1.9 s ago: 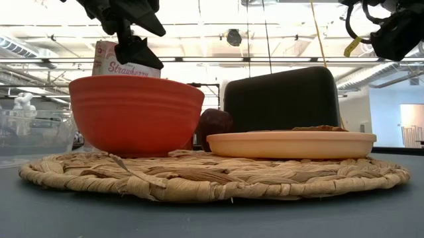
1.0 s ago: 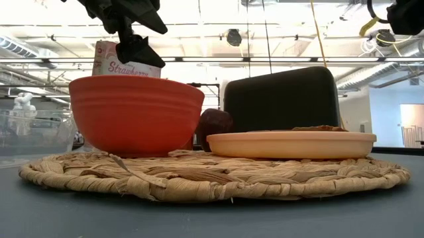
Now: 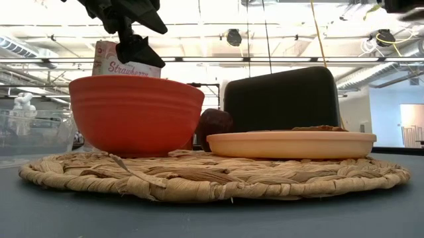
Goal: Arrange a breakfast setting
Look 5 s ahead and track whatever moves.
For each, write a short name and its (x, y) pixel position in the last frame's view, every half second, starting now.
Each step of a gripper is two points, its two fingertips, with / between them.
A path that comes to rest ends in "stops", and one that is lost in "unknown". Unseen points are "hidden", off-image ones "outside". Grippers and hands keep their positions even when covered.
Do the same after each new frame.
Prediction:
robot's left gripper: (164, 65)/(165, 33) (164, 65)/(165, 33) (169, 60)/(169, 26) outside outside outside outside outside outside outside outside

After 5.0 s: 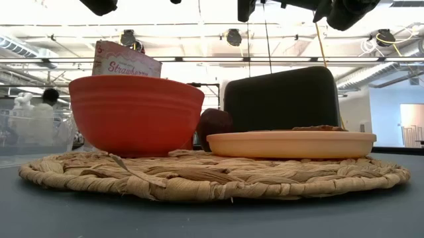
robot's left gripper: outside outside outside outside outside outside outside outside outside outside (140, 10)/(142, 7)
robot's right gripper: outside outside outside outside outside (224, 1)/outside (221, 16)/(228, 2) (224, 21)/(231, 7) stops

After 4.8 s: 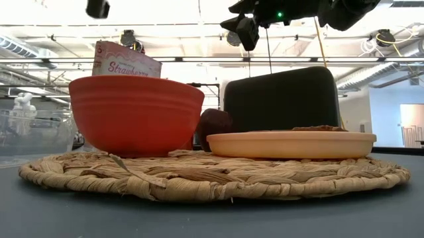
wooden spoon: hidden hidden hidden (62, 72) (51, 99) (43, 110) (33, 109) (43, 109) (41, 126) (41, 141) (43, 147)
robot's left gripper: outside (117, 8)/(120, 5) (87, 48)/(91, 46) (81, 87)/(85, 86) (84, 106)/(88, 105) (69, 117)/(73, 116) (47, 118)/(51, 118) (68, 115)/(71, 114) (67, 126)/(71, 126) (61, 149)/(65, 149) (69, 148)/(72, 148)

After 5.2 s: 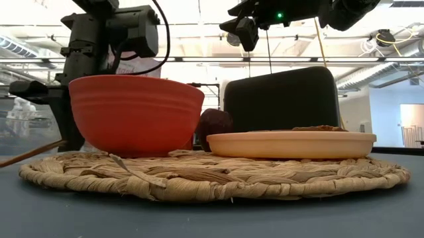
wooden spoon: (44, 149) (42, 156) (41, 161) stops
robot's left gripper: (73, 148)/(77, 148) (72, 148)/(79, 148) (67, 148)/(84, 148) (71, 131)/(89, 129) (97, 83)/(110, 74) (188, 5)/outside outside outside (109, 9)/(106, 1) (98, 21)/(94, 13) (102, 35)/(99, 28)
robot's right gripper: (223, 23)/(230, 12) (223, 23)/(230, 12) (223, 23)/(230, 12) (223, 24)/(230, 12) (223, 24)/(230, 12) (222, 25)/(230, 17) (221, 33)/(230, 32) (249, 3)/(254, 9) outside/(291, 1) outside outside/(308, 0)

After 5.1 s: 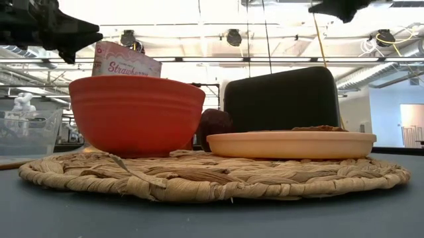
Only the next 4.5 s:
robot's left gripper: (104, 37)/(100, 29) (106, 39)/(103, 32) (106, 39)/(103, 32) (106, 39)/(103, 32) (106, 39)/(103, 32) (109, 60)/(106, 54) stops
robot's right gripper: outside/(309, 5) (318, 21)/(315, 32) (325, 38)/(322, 48) (326, 52)/(323, 61) (323, 58)/(320, 67) (323, 62)/(320, 70) stops

